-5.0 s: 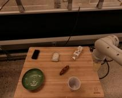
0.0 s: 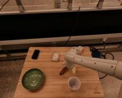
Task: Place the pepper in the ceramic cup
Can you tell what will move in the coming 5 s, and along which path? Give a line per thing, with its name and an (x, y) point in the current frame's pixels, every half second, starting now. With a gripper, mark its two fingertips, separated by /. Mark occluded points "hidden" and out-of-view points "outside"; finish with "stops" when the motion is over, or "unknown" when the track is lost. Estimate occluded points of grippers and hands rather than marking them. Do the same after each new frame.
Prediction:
dark red pepper: (64, 70) (65, 70) (65, 70) (65, 70) (65, 70) (66, 69) (66, 69) (66, 69) stops
robot's right gripper: (73, 73)/(62, 66) (72, 74)/(61, 67) (71, 75)/(61, 67) (71, 75)/(60, 68) (70, 75)/(60, 69) (70, 76)/(59, 69) (68, 75)/(60, 70) (65, 73)/(63, 72) (64, 73)/(63, 72) (65, 70)/(64, 70) (66, 70)/(66, 70)

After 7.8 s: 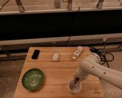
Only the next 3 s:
dark red pepper: (78, 79) (78, 80) (78, 79) (79, 80) (77, 85) (75, 89) (73, 91)
pale ceramic cup: (75, 86) (71, 88) stops
robot's right gripper: (77, 80)/(76, 80) (78, 81)/(77, 80) (78, 80)/(77, 80) (78, 81)/(77, 80) (77, 86)/(76, 86) (75, 91)/(73, 90) (78, 94)/(66, 89)

